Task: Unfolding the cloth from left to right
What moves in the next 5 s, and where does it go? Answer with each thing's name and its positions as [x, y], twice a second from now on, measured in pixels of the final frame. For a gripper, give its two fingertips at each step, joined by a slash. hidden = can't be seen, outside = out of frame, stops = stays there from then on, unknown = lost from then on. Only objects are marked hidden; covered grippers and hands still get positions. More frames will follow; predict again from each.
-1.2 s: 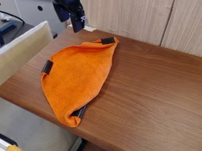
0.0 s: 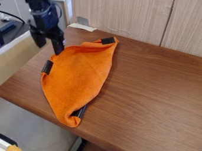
orange cloth with black clips: [77, 77] [77, 77] [75, 77] [75, 75] [76, 73] [76, 71] [85, 72] [95, 77] [101, 81] [104, 84] [105, 85]
black robot gripper: [41, 46]/[59, 54] [36, 61]/[53, 66] [33, 69]/[46, 74] [45, 60]/[55, 63] [57, 50]/[64, 53] [69, 40]/[73, 42] [96, 55]/[99, 57] [111, 83]/[114, 84] [113, 105]/[116, 105] [106, 101]/[117, 111] [95, 95]/[111, 112]

